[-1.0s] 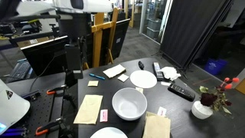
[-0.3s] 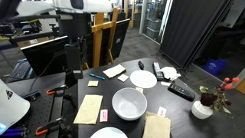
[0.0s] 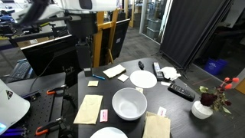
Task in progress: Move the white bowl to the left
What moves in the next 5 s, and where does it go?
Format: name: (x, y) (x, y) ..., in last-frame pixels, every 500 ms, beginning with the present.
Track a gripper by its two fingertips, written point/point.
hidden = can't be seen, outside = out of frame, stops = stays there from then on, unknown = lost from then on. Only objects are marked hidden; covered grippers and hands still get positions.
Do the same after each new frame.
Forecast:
gripper: (90, 75)/(91, 62) (104, 69)/(101, 58) (111, 70)/(106, 62) (113, 82)/(109, 74) (119, 90)/(114, 82) (124, 92)/(118, 84) (124, 93)/(118, 85) (125, 95)/(120, 87) (124, 97)/(120, 90) (122, 96)/(122, 94) (122, 95)/(122, 94)

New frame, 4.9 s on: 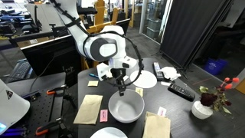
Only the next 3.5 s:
white bowl: (126, 106) (120, 100) (114, 89) (112, 83) (111, 81) (112, 82) stops
gripper: (122, 95)/(122, 94) (116, 90)/(116, 90) (110, 81)/(110, 81) (107, 77)/(107, 77) (106, 75)/(105, 75) (105, 75)/(104, 74) (107, 74)/(102, 71) (103, 66)/(97, 63)

